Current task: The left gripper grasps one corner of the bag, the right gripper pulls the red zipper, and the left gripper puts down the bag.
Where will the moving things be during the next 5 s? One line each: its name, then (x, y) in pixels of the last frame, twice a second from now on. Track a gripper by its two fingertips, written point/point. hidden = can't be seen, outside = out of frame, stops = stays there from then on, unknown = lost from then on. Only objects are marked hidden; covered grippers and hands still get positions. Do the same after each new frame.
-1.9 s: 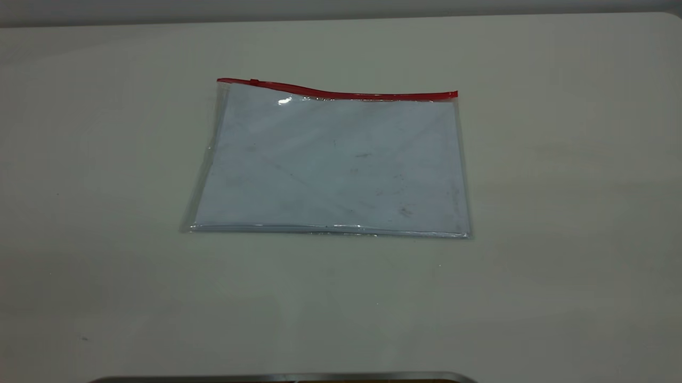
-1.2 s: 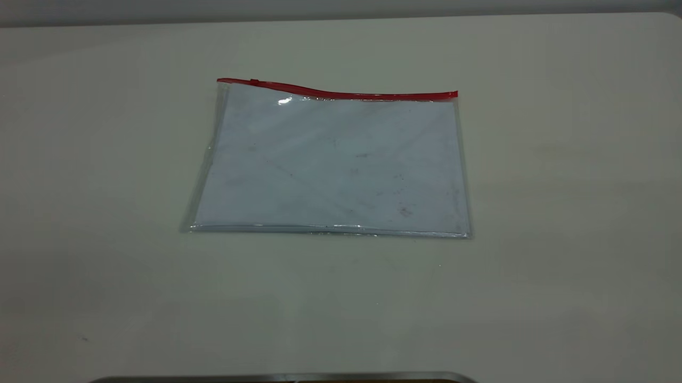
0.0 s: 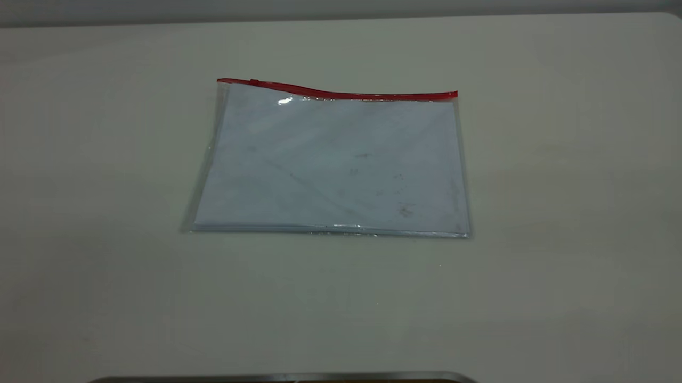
clear plastic bag with red zipper: (332, 161) (332, 161) (332, 161) (332, 161) (332, 161) (332, 159) (332, 155) (340, 146) (345, 155) stops
robot's left gripper: outside outside outside/(30, 1) (125, 43)/(153, 37) (196, 92)/(217, 84) (235, 114)/(251, 107) (247, 91)/(248, 91) (265, 74)/(265, 76) (273, 80)/(273, 83) stops
robot's right gripper: outside outside outside outside outside outside (483, 0)/(512, 4) outside (305, 43)/(322, 40) (292, 51)/(310, 48) (291, 52)/(296, 52)

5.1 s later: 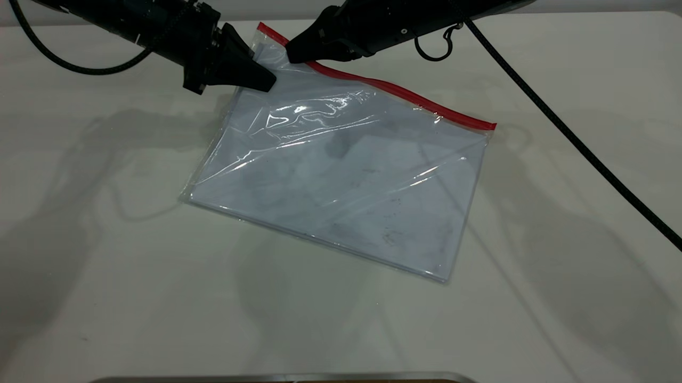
clear plastic bag with red zipper: (344, 159) (304, 150) (286, 145) (269, 141) (257, 129) (250, 113) (252, 113) (298, 157) (318, 178) stops
robot's left gripper: (273, 80)/(273, 82) (245, 46)/(245, 48) (236, 10)/(236, 12) outside/(236, 0) outside outside outside (281, 39)/(287, 41) outside outside outside
robot's right gripper: (292, 52)/(294, 51) (284, 39)/(285, 39) (290, 32)/(291, 31) (304, 47)/(305, 47) (358, 109)/(359, 108) (398, 142)/(399, 142) (402, 127)/(411, 125) outside outside outside outside

